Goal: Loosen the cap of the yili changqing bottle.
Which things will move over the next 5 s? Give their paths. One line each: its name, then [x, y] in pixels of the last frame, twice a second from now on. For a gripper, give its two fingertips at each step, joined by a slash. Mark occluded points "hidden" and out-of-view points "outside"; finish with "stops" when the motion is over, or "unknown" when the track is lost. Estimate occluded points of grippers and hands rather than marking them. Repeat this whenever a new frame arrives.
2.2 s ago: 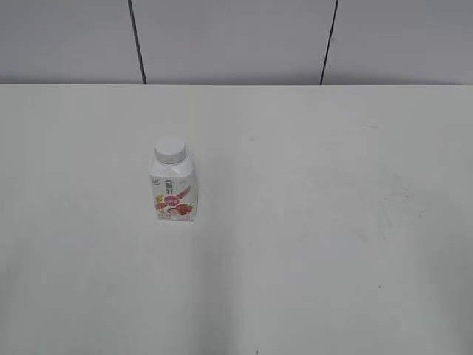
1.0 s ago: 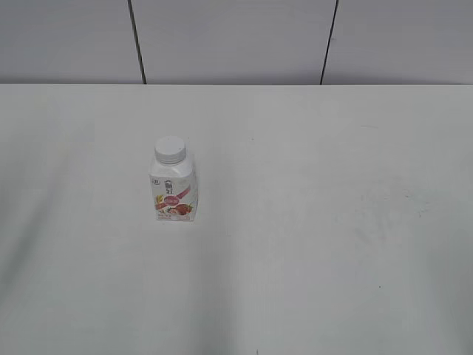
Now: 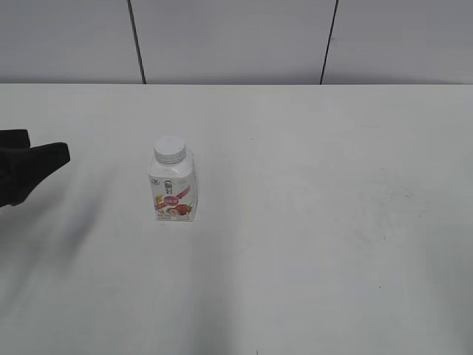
white yogurt drink bottle: [174, 184] [174, 184] [174, 184] [174, 184] [180, 185] [213, 190] [251, 198] stops
white bottle cap: [170, 149] [170, 149] [170, 149] [170, 149] [177, 150] [211, 153] [251, 161] [251, 166] stops
robot's left gripper: [36, 135]/[64, 148] [81, 157]/[89, 183] [146, 167]/[146, 193] [179, 177]/[177, 205] [192, 175]/[191, 198] [233, 187]/[233, 206] [270, 192]/[271, 213] [270, 195]/[271, 216] stops

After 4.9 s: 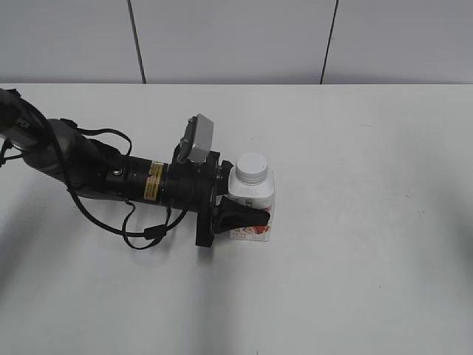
robot's right gripper: outside [412, 98]/[456, 113] [285, 108]/[325, 119] [235, 135]/[274, 143] [227, 155]/[266, 161] [231, 156]/[270, 160] [234, 156]/[273, 160] [233, 166]/[267, 169] [238, 171]/[264, 166] [247, 178]/[254, 160] [252, 177]/[252, 157]

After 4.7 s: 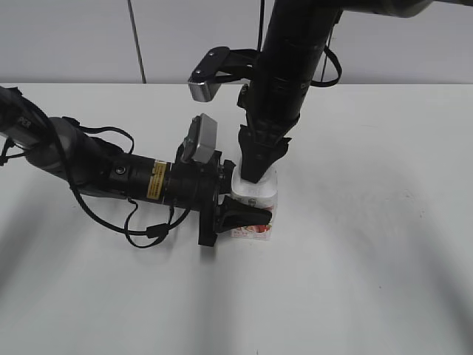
white bottle cap: [256, 166] [257, 156] [289, 119] [391, 129] [460, 176] [464, 202] [461, 208] stops
robot's left gripper: [271, 197]/[272, 218] [271, 197]/[272, 218] [271, 197]/[272, 218] [271, 197]/[272, 218] [271, 197]/[272, 218] [271, 197]/[272, 217] [271, 196]/[272, 218] [272, 179]/[273, 214] [255, 106]/[264, 136] [87, 32]/[128, 43] [37, 83]/[85, 89]
robot's right gripper: [251, 178]/[254, 159] [254, 171]/[253, 151] [268, 134]/[273, 113] [373, 123]/[394, 116] [452, 182]/outside [453, 208]/outside [443, 203]/outside [457, 160]/outside outside outside outside

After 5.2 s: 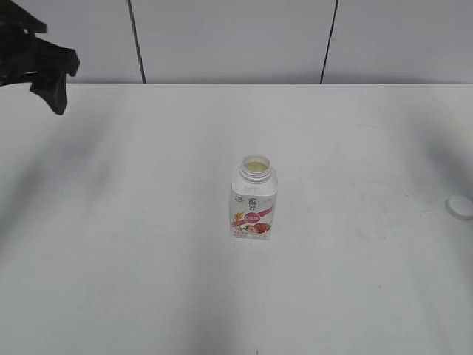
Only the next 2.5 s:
robot's left gripper: [6, 95]/[58, 100] outside outside outside stops

